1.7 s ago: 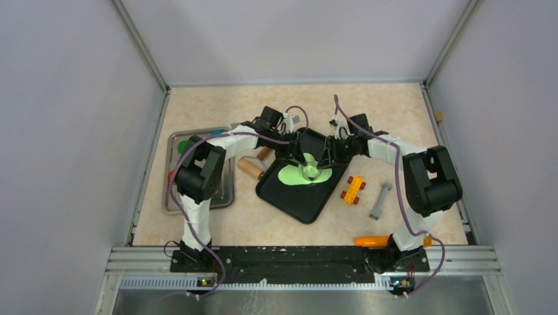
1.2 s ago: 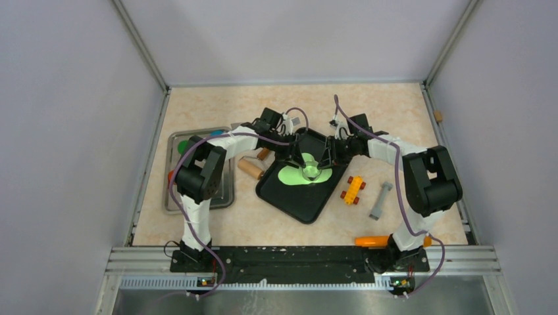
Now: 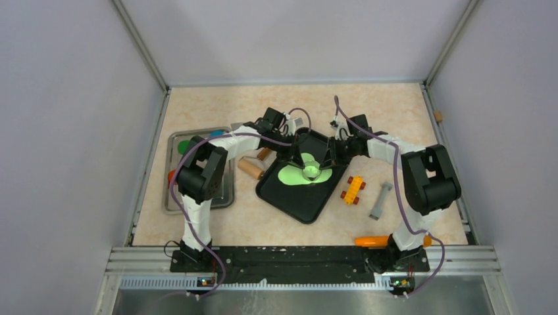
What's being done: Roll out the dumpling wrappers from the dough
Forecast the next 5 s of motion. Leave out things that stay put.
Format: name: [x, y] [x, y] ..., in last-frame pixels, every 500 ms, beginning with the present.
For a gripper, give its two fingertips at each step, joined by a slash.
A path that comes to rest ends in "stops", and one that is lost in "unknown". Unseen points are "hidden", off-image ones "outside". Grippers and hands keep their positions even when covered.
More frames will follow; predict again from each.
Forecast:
robot's left gripper: [304, 167]/[304, 167] [304, 166]/[305, 166] [304, 166]/[305, 166] [303, 168]/[303, 168] [303, 169]/[303, 169] [303, 169]/[303, 169] [304, 168]/[304, 168] [298, 167]/[304, 168] [306, 137]/[311, 140] [307, 157]/[310, 159] [310, 160]/[312, 162]
robot's right gripper: [320, 168]/[321, 168] [320, 168]/[320, 168] [320, 168]/[321, 168] [320, 169]/[320, 169] [320, 169]/[320, 169] [319, 170]/[320, 170] [320, 171]/[320, 171] [321, 168]/[323, 168] [325, 162]/[326, 158] [314, 176]/[312, 170] [315, 178]/[313, 173]

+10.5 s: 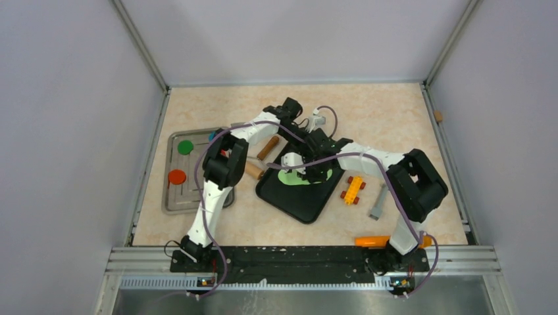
robot's left gripper: [314, 164]/[314, 164] [312, 165]/[312, 165] [313, 164]/[313, 164] [314, 164]/[314, 164] [313, 151]/[317, 154] [286, 152]/[294, 155] [279, 164]/[289, 167] [274, 176]/[285, 177] [280, 177]/[285, 176] [285, 173]/[285, 173] [293, 166]/[293, 166]
robot's right gripper: [311, 181]/[311, 181] [314, 181]/[314, 181] [312, 182]/[312, 182] [311, 182]/[311, 181] [313, 185]/[313, 175] [334, 147]/[342, 139] [337, 160]/[347, 154] [336, 160]/[346, 154] [334, 157]/[343, 151] [329, 157]/[336, 150] [317, 149]/[324, 145]

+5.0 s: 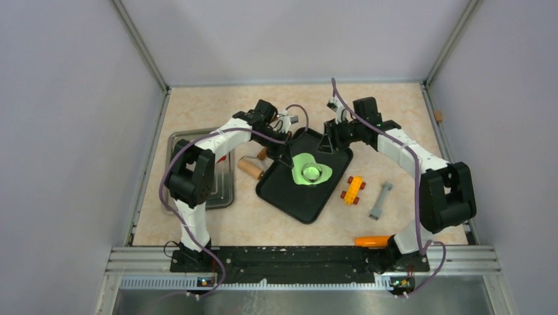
robot's left gripper: [293, 166]/[293, 166] [287, 162]/[294, 163] [280, 174]/[290, 174] [287, 178]/[294, 178] [294, 173]/[294, 173] [301, 167]/[301, 167] [296, 166]/[303, 167] [294, 174]/[302, 174] [303, 179]/[304, 178] [305, 176]/[305, 176] [309, 174]/[309, 174]
robot's right gripper: [318, 149]/[325, 145] [309, 172]/[317, 159] [312, 168]/[321, 157] [311, 169]/[320, 158] [316, 170]/[322, 159] [320, 169]/[326, 159] [324, 169]/[333, 163] [323, 168]/[333, 163] [323, 168]/[333, 163] [321, 172]/[331, 168] [321, 165]/[331, 162]

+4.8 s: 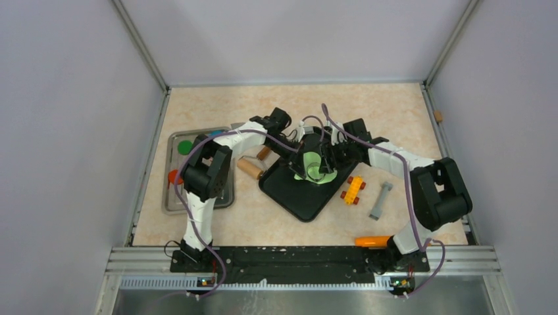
robot's left gripper: [306, 177]/[306, 177] [319, 162]/[319, 162] [338, 164]/[338, 164] [344, 158]/[350, 163] [333, 154]/[339, 158] [334, 154]/[339, 159] [331, 153]/[337, 160] [328, 151]/[335, 158] [280, 143]/[290, 148] [266, 153]/[276, 157] [265, 153]/[276, 156]
robot's right gripper: [321, 170]/[330, 166] [332, 155]/[343, 153] [353, 149]/[365, 150] [357, 158]/[368, 159] [345, 153]/[356, 156] [326, 148]/[335, 151] [334, 149]/[344, 154] [337, 146]/[345, 150] [322, 145]/[333, 141] [306, 158]/[318, 151] [313, 156]/[316, 154]

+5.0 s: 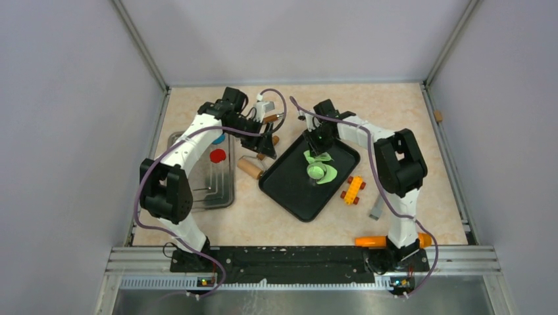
black tray: [309, 174] [330, 171] [331, 171] [331, 171] [327, 169] [311, 160] stops
green dough sheet: [320, 167] [341, 167] [343, 166] [344, 168] [344, 167] [342, 163] [328, 174] [321, 171] [333, 165] [336, 165] [338, 166]
metal ring cutter: [316, 172] [335, 171] [336, 171] [336, 171] [332, 168] [317, 156] stops
orange toy car: [353, 191] [361, 199] stops
robot's left gripper: [265, 153]/[276, 156] [269, 156]/[279, 158] [291, 141]/[301, 146] [299, 141]/[307, 147] [300, 152]/[300, 152] [279, 154]/[279, 154] stops
robot's right gripper: [313, 156]/[316, 154] [338, 152]/[340, 151] [339, 151]/[341, 150] [347, 158]/[349, 157] [348, 157]/[350, 157] [353, 159]/[355, 159] [326, 176]/[328, 175] [311, 164]/[314, 161] [337, 159]/[340, 151] [335, 164]/[335, 144] [334, 161]/[332, 147]

